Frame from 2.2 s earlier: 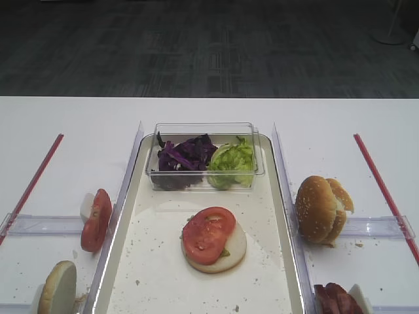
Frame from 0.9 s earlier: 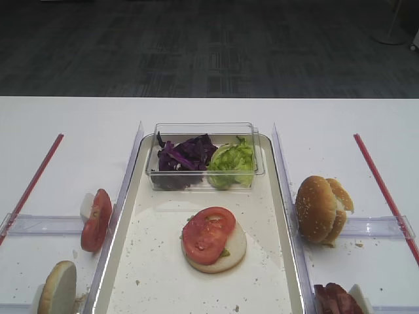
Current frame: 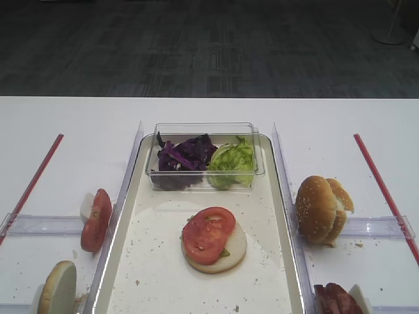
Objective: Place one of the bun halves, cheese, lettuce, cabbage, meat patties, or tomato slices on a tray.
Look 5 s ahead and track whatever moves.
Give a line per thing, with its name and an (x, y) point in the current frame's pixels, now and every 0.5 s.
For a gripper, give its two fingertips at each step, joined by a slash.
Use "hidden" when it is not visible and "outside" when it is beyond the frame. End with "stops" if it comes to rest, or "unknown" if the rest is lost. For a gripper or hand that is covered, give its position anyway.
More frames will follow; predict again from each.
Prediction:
robot's right gripper: outside outside outside outside (404, 287)/outside (310, 290)/(364, 282) (268, 298)/(319, 290) (273, 305)/(324, 300) outside/(319, 310) (306, 312)/(323, 309) (315, 310)/(325, 308)

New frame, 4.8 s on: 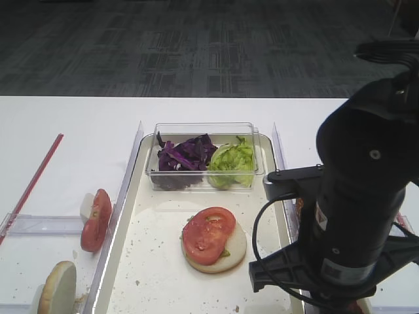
round meat patty slice: hidden hidden hidden (317, 281) (321, 277) (328, 221) (322, 191) (239, 185) (195, 191) (200, 218) (204, 222)
plain bun half: (58, 292) (61, 292) (74, 294) (83, 295) stops
robot's right gripper: (314, 310)/(325, 308) (316, 301)/(327, 299) (316, 298)/(327, 296) (311, 271)/(322, 269) (314, 269)/(324, 267) (322, 217)/(332, 217) (318, 180)/(327, 179) (216, 166)/(224, 168) (195, 179)/(202, 181) (197, 206)/(204, 208) (200, 211)/(207, 212)

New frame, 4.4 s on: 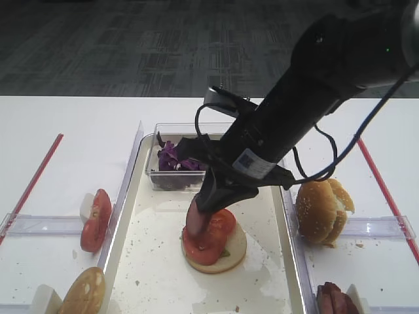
round meat patty slice: (198, 217) (203, 221) (207, 225) (212, 229) stops
robot's right gripper: (197, 203)/(204, 205) (198, 209)/(205, 211) (195, 216)/(230, 219) (196, 220)/(239, 223) (193, 189)/(237, 193) (198, 162)/(244, 168) (240, 170)/(288, 169) (291, 173)/(342, 164) (383, 159)/outside (401, 167)/outside outside

